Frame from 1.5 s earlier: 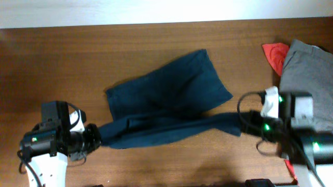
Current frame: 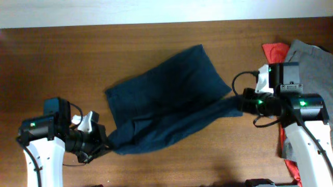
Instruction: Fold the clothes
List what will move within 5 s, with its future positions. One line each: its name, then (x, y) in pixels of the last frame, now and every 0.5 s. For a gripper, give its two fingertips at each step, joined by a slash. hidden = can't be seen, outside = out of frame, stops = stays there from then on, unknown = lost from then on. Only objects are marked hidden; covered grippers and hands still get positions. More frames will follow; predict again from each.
navy blue shorts: (170, 104) (173, 107) (176, 111) (177, 111) (174, 102) (171, 92) (170, 88) stops
robot's left gripper: (115, 146)/(115, 146) (117, 156)/(124, 151) (130, 151)/(140, 153) (136, 112)/(136, 112) (125, 105)/(125, 105) (121, 77)/(121, 77) (113, 81)/(117, 80) (142, 102)/(148, 104) (137, 140)/(151, 147) (139, 143)/(152, 154) (143, 147)/(152, 157)
robot's right gripper: (240, 101)/(241, 101) (247, 112)/(248, 112) (248, 112)/(249, 112) (248, 111)/(249, 112) (248, 110)/(248, 110) (243, 103)/(243, 103) (242, 98)/(243, 98) stops

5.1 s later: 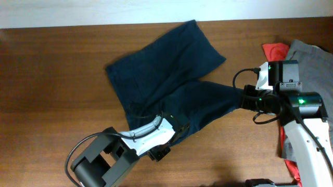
navy blue shorts: (170, 88) (174, 95) (180, 97) (182, 90) (179, 86) (175, 82) (174, 81) (174, 81) (174, 81) (171, 81) (165, 82)
robot's left gripper: (145, 148)/(150, 154) (141, 154)/(141, 154) (146, 159)/(147, 160) (131, 124)/(131, 124) (121, 102)/(121, 102) (118, 95)/(118, 95) (103, 84)/(115, 85) (123, 99)/(134, 99) (127, 102)/(135, 102) (112, 99)/(114, 98) (108, 88)/(111, 87)
robot's right gripper: (242, 97)/(242, 97) (242, 100)/(242, 100) (250, 90)/(250, 91) (232, 58)/(232, 58) (215, 47)/(215, 47) (202, 41)/(202, 41) (203, 50)/(211, 51) (219, 79)/(227, 82) (220, 87)/(228, 90) (230, 106)/(230, 106) (210, 86)/(210, 86)

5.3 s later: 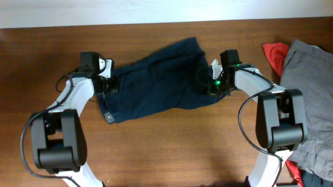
navy blue shorts: (161, 82) (161, 85) (160, 87) (160, 87) (160, 87) (160, 87) (161, 87) (166, 83) (169, 81) stops
robot's left gripper: (114, 87)/(118, 86) (115, 88)/(119, 88) (105, 73)/(109, 73) (98, 78)/(106, 78) (97, 79)/(105, 78) (98, 79)/(105, 78) (97, 79)/(105, 78) (97, 79)/(105, 78) (97, 79)/(105, 78) (98, 74)/(109, 74) (109, 79)/(109, 79)
robot's right gripper: (206, 93)/(206, 93) (216, 119)/(216, 119) (207, 80)/(220, 80) (203, 67)/(217, 68) (201, 68)/(208, 69) (202, 70)/(211, 71) (207, 70)/(207, 70) (212, 46)/(212, 46) (206, 48)/(206, 48) (207, 57)/(213, 58) (210, 62)/(218, 63)

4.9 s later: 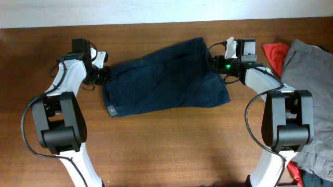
navy blue shorts: (169, 81) (170, 81) (169, 81) (173, 86) (173, 86) (174, 89) (174, 91) stops
robot's left gripper: (108, 80)/(108, 80) (107, 79)/(109, 79) (97, 65)/(103, 64) (95, 70)/(103, 69) (112, 71)/(113, 71) (122, 74)/(122, 74) (119, 75)/(120, 75) (113, 73)/(123, 74) (112, 68)/(123, 70) stops
robot's right gripper: (211, 62)/(217, 63) (212, 69)/(215, 69) (218, 98)/(218, 98) (209, 113)/(209, 113) (217, 89)/(221, 90) (213, 99)/(213, 100) (209, 127)/(209, 127) (216, 94)/(227, 95) (227, 82)/(235, 85) (222, 81)/(228, 84) (223, 79)/(223, 79)

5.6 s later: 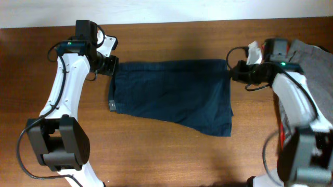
navy blue shorts: (175, 94) (181, 89) (183, 88) (184, 87) (183, 87) (182, 82) (181, 74) (184, 72) (187, 60) (185, 56) (181, 59)
robot's left gripper: (106, 67)/(117, 69) (105, 65)/(118, 67) (119, 72)/(126, 73) (122, 73)/(127, 74) (123, 77)/(123, 77) (115, 59)/(115, 59) (121, 64)/(121, 64) (122, 66)/(122, 66) (121, 61)/(121, 61) (119, 50)/(119, 50) (121, 51)/(125, 52)
robot's right gripper: (230, 72)/(230, 72) (234, 59)/(234, 59) (234, 60)/(234, 60) (234, 60)/(234, 60) (235, 59)/(236, 59) (242, 39)/(242, 39) (233, 48)/(233, 48) (232, 31)/(232, 31) (236, 18)/(236, 18) (237, 13)/(237, 13) (225, 27)/(236, 29)

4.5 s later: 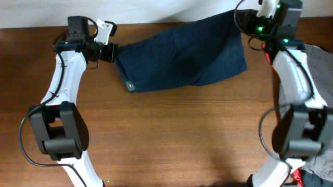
navy blue shorts: (185, 56) (181, 59) (181, 59) (182, 62) (182, 66) (186, 70) (188, 72) (188, 72) (197, 75) stops
robot's left gripper: (118, 49)/(118, 49) (121, 51)/(126, 53) (109, 60)/(121, 61) (111, 62)/(122, 62) (111, 62)/(122, 63) (116, 66)/(123, 66) (138, 62)/(147, 66) (138, 69)/(147, 72) (138, 68)/(147, 72) (141, 66)/(149, 69) (160, 69)/(160, 69)
robot's right gripper: (236, 13)/(236, 13) (225, 28)/(236, 30) (230, 56)/(244, 62) (230, 73)/(237, 76) (239, 85)/(239, 85) (237, 78)/(241, 79) (230, 76)/(241, 79) (231, 84)/(232, 84) (249, 90)/(249, 90) (245, 77)/(247, 77) (201, 75)/(201, 75)

